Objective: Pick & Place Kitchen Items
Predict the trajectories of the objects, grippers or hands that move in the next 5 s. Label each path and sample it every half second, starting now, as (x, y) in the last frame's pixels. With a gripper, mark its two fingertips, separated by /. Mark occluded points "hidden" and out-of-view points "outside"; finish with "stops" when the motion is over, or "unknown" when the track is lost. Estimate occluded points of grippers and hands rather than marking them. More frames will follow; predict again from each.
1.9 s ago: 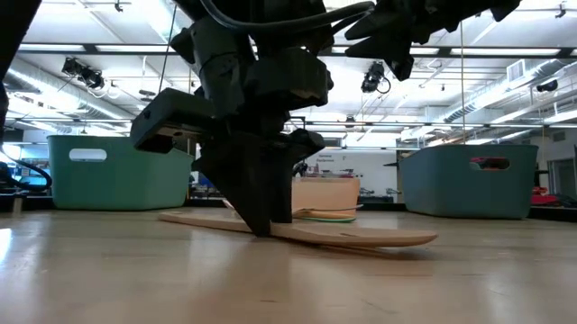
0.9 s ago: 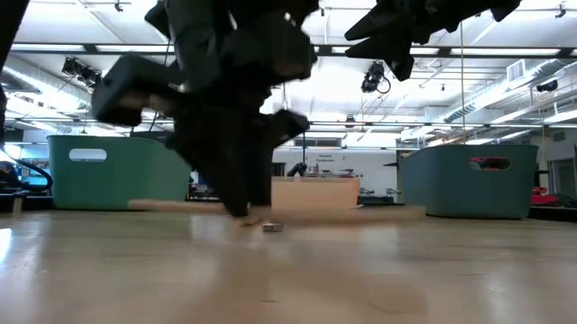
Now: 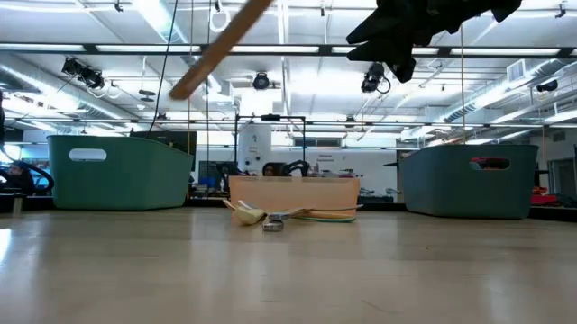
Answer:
wooden slotted spatula: (243, 22) (255, 9) hidden hidden hidden (322, 6) (325, 11) (327, 13) (330, 13) (334, 14) (362, 24)
robot's right gripper: (347, 41)/(347, 57) outside/(338, 16) outside outside outside outside outside outside outside outside outside

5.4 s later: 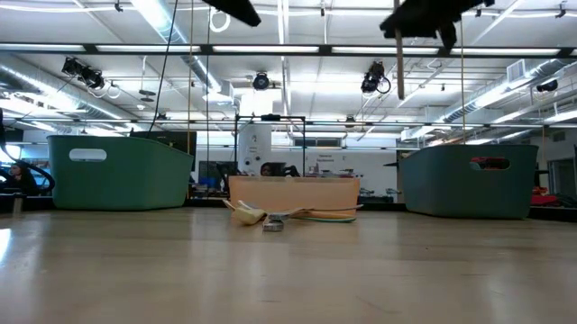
wooden slotted spatula: (398, 38) (416, 62) (433, 85) (445, 110) (442, 134) (443, 136) hidden hidden hidden hidden hidden
robot's left gripper: (257, 21)/(255, 22) (238, 62)/(234, 63) (241, 80)/(236, 81) (247, 73)/(242, 72) (247, 73)/(241, 71) (247, 73)/(241, 71) (251, 69)/(246, 66) stops
robot's right gripper: (380, 29)/(383, 35) (400, 73)/(405, 77) (425, 105)/(431, 107) (446, 135)/(454, 136) (446, 155)/(453, 155) (447, 157)/(455, 157) (442, 156)/(457, 156) (430, 151)/(440, 152) (397, 115)/(402, 118) (378, 94)/(380, 101) (354, 131)/(357, 138)

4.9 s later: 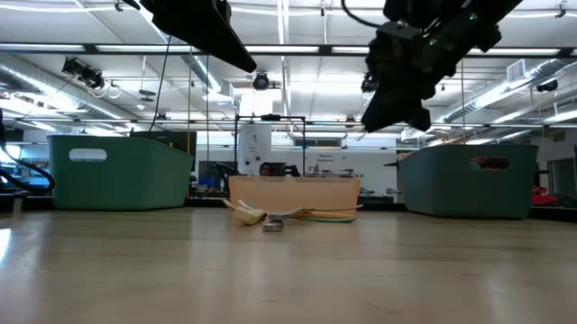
robot's left gripper: (252, 67)/(248, 64) (253, 65)/(249, 62) (255, 63)/(251, 60) (256, 62)/(252, 58) (266, 50)/(264, 44) (271, 43)/(269, 36) (271, 43)/(269, 36) (271, 43)/(269, 36) (269, 45)/(267, 38) (262, 55)/(259, 50) (246, 61)/(236, 55)
robot's right gripper: (362, 123)/(365, 130) (333, 158)/(336, 167) (326, 161)/(332, 175) (317, 166)/(326, 184) (305, 186)/(316, 202) (302, 182)/(313, 199) (296, 163)/(307, 182) (312, 117)/(313, 126) (314, 171)/(305, 164) (309, 180)/(299, 173) (305, 195)/(295, 186)

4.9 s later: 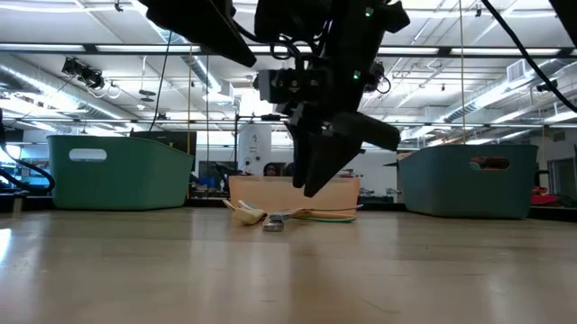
thin metal utensil: (290, 215) (290, 215) (290, 215) (291, 215) (291, 215) (292, 215) (292, 216) (303, 190) (315, 145) (310, 141) (306, 148)
thick-handled steel utensil: (274, 222) (274, 222) (274, 222) (272, 222) (268, 221) (264, 221) (255, 218) stops
robot's left gripper: (253, 60)/(245, 55) (218, 25)/(198, 10) outside outside outside outside outside outside outside outside outside
robot's right gripper: (307, 193)/(297, 185) (303, 196)/(290, 185) (307, 210)/(292, 197) (302, 215)/(288, 201) (301, 234)/(286, 219) (300, 240)/(289, 230) (299, 244)/(297, 241) (306, 206)/(303, 205) (290, 142)/(289, 141) (284, 129)/(285, 128) (285, 138)/(286, 138)

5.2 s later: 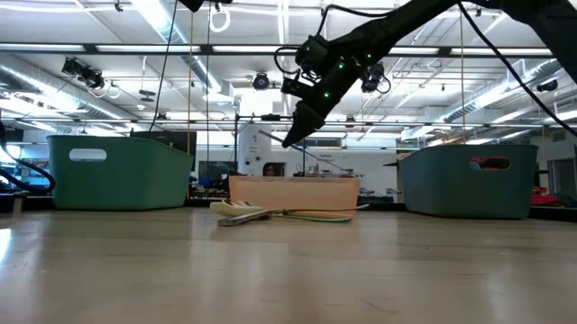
thin metal utensil: (305, 151) (297, 161) hidden hidden hidden hidden hidden hidden hidden hidden hidden
cream-handled knife: (240, 211) (240, 211) (240, 211) (240, 211) (240, 211) (240, 211) (240, 211) (240, 211) (240, 211) (238, 211) (254, 211)
thick-handled steel utensil: (252, 217) (252, 217) (252, 217) (252, 217) (252, 217) (252, 217) (252, 217) (252, 217) (252, 217) (250, 216) (272, 217)
metal spoon: (322, 211) (322, 211) (322, 211) (322, 211) (322, 211) (322, 211) (322, 211) (322, 211) (322, 211) (323, 211) (346, 215)
green-edged wooden utensil: (307, 218) (307, 218) (307, 218) (307, 218) (307, 218) (307, 218) (307, 218) (307, 218) (307, 218) (307, 218) (320, 218)
robot's left gripper: outside (239, 9)/outside (239, 9)/outside (240, 6)/outside outside (237, 70)/(243, 58) (226, 119)/(236, 108) (219, 180)/(230, 173) (221, 202)/(232, 196) (217, 217)/(229, 212) (208, 232)/(218, 230)
robot's right gripper: (282, 144)/(282, 144) (277, 159)/(277, 158) (277, 161)/(279, 159) (274, 143)/(276, 141) (299, 110)/(300, 111) (347, 70)/(346, 73) (370, 57)/(368, 59) (369, 58)/(367, 60) (367, 57)/(366, 59) (364, 56)/(362, 58) (361, 54)/(360, 57)

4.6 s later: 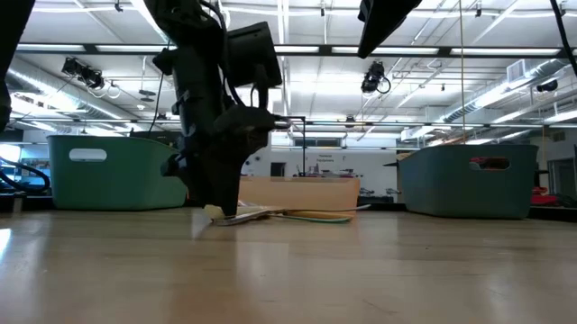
cream-handled knife: (238, 212) (258, 211) (272, 188) (283, 151) (285, 120) (274, 98) (271, 97) (282, 127) (282, 149) (285, 166) hidden
thick-handled steel utensil: (250, 216) (277, 217) (291, 218) (296, 219) stops
metal spoon: (324, 211) (351, 216) (359, 220) (353, 221) stops
green-edged wooden utensil: (307, 218) (323, 218) (330, 219) stops
robot's left gripper: (215, 224)/(227, 221) (209, 232)/(216, 230) (219, 222)/(223, 221) (238, 188)/(241, 187) (247, 101)/(250, 99) (233, 86)/(236, 84) (246, 94)/(249, 92) (255, 135)/(258, 134) (258, 158)/(260, 158) (260, 173)/(263, 173) (260, 175)/(265, 174)
robot's right gripper: (363, 55)/(361, 57) (361, 54)/(360, 57) (361, 55)/(360, 57) (361, 55)/(360, 57) (360, 54)/(359, 56) (357, 52)/(356, 55) (352, 50)/(351, 52) (352, 49)/(351, 52) (350, 54)/(349, 55) stops

